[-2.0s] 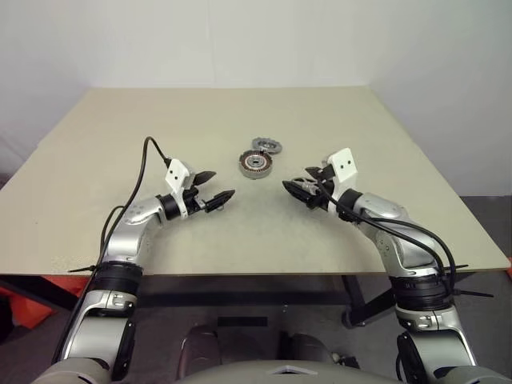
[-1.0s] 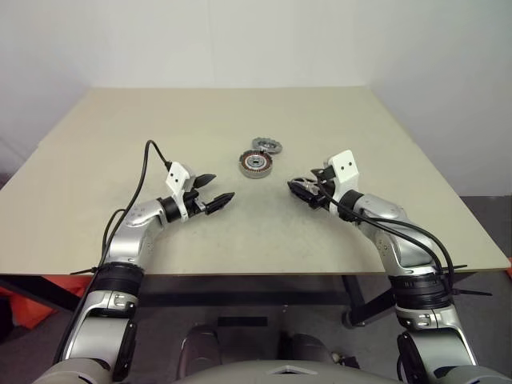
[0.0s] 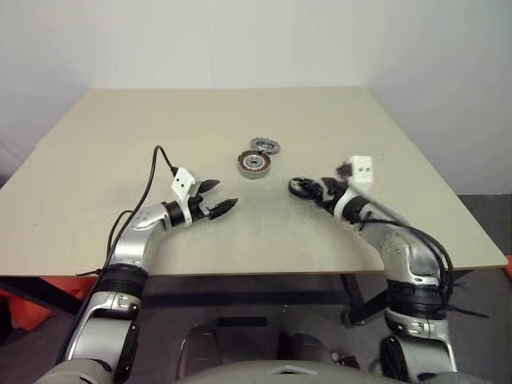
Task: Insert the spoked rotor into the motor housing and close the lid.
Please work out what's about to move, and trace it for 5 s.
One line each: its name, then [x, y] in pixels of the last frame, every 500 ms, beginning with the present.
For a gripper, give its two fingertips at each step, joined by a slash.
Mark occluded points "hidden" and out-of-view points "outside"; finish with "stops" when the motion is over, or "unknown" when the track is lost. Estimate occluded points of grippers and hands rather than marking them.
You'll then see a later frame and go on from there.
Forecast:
spoked metal rotor: [305, 188] [305, 188] [304, 188] [290, 177] [254, 187] [226, 249] [230, 243] [234, 238] [238, 236] stops
left gripper: [220, 181]/[238, 199] [218, 184]/[237, 202] [216, 184]/[234, 202] [210, 182]/[229, 200] [182, 170]/[204, 183] [146, 163]/[174, 171] [153, 165]/[180, 174] [161, 167]/[187, 177] [176, 169]/[201, 181] [188, 169]/[212, 183] [190, 170]/[214, 183]
right gripper: [293, 185]/[313, 180] [322, 186]/[324, 190] [310, 186]/[314, 192] [296, 178]/[301, 185] [263, 188]/[267, 194] [235, 244]/[239, 246] [241, 236]/[245, 237] [246, 227]/[250, 229] [254, 203]/[259, 201] [259, 170]/[270, 155] [251, 175]/[260, 161]

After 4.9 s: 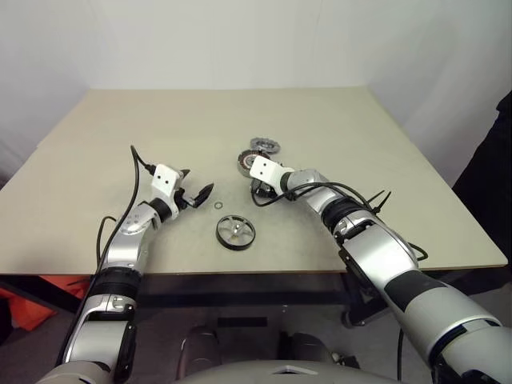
motor housing with copper coils: [254, 164] [258, 163] [262, 161] [268, 159] [274, 159] [290, 167] [287, 184] [270, 194] [250, 193] [242, 192] [242, 192]
gray motor lid: [265, 146] [274, 148] [283, 151] [301, 153] [298, 156] [303, 160] [295, 174] [284, 182] [275, 178] stops
right gripper: [251, 175]/[260, 162] [252, 174]/[262, 161] [253, 173]/[264, 160] [256, 172]/[268, 159] [262, 171]/[274, 159] [281, 179]/[289, 165] [277, 197]/[284, 180] [264, 207]/[268, 190] [258, 201]/[262, 186] [254, 194]/[258, 183] [248, 208]/[250, 199]

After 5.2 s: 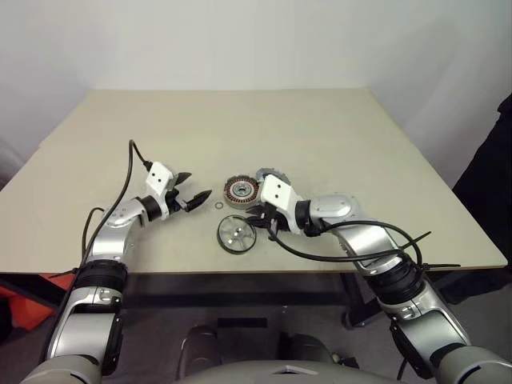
motor housing with copper coils: [242, 192] [242, 192] [242, 192] [241, 192] [240, 192] [241, 192] [245, 192] [249, 192] stops
small ring washer: [219, 206] [219, 206] [219, 206] [219, 206] [217, 206] [215, 192] [231, 183] [251, 187] stops
left gripper: [192, 174]/[212, 190] [195, 183]/[213, 201] [206, 190]/[225, 209] [213, 194]/[227, 209] [216, 199]/[223, 208] [213, 188]/[218, 194] [229, 178]/[234, 184] [249, 182]/[253, 188] [255, 184]/[258, 189] [256, 183]/[260, 189] [251, 182]/[258, 188]
right gripper: [244, 220]/[246, 210] [243, 223]/[246, 214] [246, 211]/[251, 203] [247, 209]/[252, 202] [248, 205]/[252, 198] [248, 203]/[252, 196] [255, 205]/[259, 198] [263, 209]/[267, 201] stops

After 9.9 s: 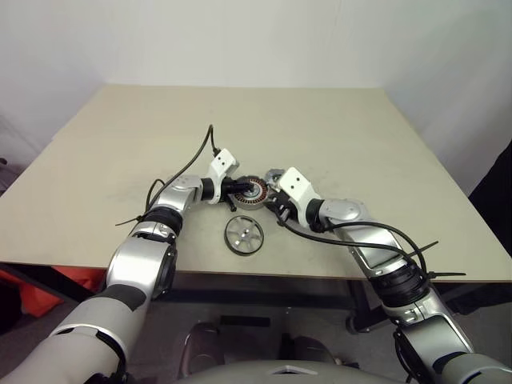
left gripper: [250, 184]/[254, 186] [246, 185]/[249, 187] [244, 179]/[248, 181] [229, 199]/[232, 199] [216, 223]/[219, 222] [218, 237]/[221, 235] [219, 237]/[222, 234] [224, 236]/[228, 234] [230, 235]/[234, 232] [234, 229]/[238, 226] [234, 215]/[238, 212]
right gripper: [263, 205]/[268, 197] [263, 205]/[268, 197] [262, 206]/[267, 198] [264, 212]/[268, 204] [267, 222]/[271, 214] [268, 230]/[272, 221] [270, 226]/[274, 218] [270, 225]/[274, 216] stops

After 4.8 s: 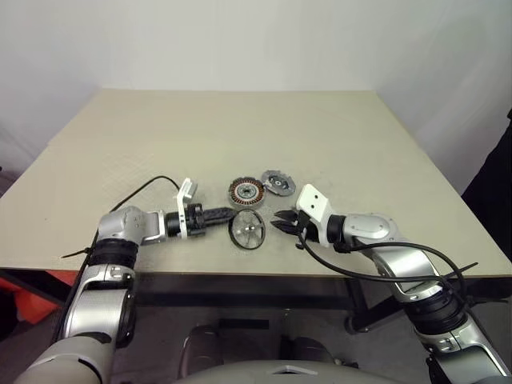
spoked metal rotor: [247, 230] [240, 227] [245, 229] [246, 229] [246, 229] [249, 219] [253, 192] [256, 181] [253, 186] stops
left gripper: [234, 214]/[238, 211] [234, 216]/[237, 214] [217, 226]/[222, 221] [226, 227]/[230, 223] [236, 228]/[239, 224] [237, 218]/[240, 215] [242, 193]/[246, 190] [247, 183]/[250, 180] [242, 190]/[246, 186] stops

